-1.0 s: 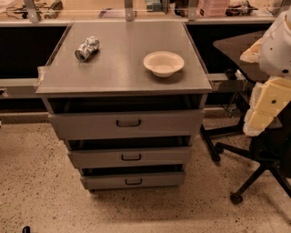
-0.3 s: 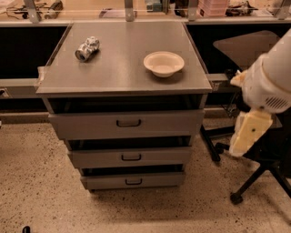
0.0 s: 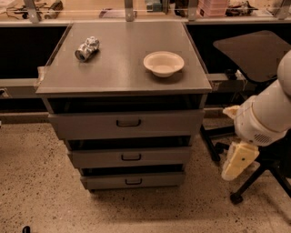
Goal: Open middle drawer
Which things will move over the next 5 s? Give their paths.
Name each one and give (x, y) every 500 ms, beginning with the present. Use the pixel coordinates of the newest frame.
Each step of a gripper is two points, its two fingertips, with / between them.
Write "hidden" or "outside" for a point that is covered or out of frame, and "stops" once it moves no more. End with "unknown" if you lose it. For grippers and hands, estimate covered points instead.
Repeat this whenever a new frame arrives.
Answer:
robot gripper: (224, 111)/(226, 178) (222, 111)/(225, 179) (201, 122)/(211, 184) (191, 138)/(202, 190) (186, 141)/(198, 191) (170, 146)/(184, 192) (162, 149)/(174, 189) (162, 146)/(171, 182) (162, 145)/(167, 173) (161, 147)/(165, 171) (161, 152)/(164, 170)

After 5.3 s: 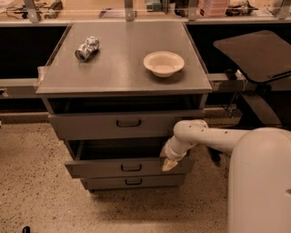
gray drawer with black handle: (130, 159) (130, 159) (130, 159) (130, 160) (130, 162) (130, 165) (130, 167) (130, 167) (130, 168) (130, 174) (130, 177)
robot gripper: (161, 156)/(164, 170) (159, 148)/(166, 177) (159, 144)/(168, 182) (159, 153)/(164, 184) (158, 160)/(161, 178) (158, 165)/(163, 186) (158, 167)/(167, 194) (157, 167)/(166, 198) (155, 170)/(163, 202) (155, 180)/(162, 202) (155, 186)/(162, 206)

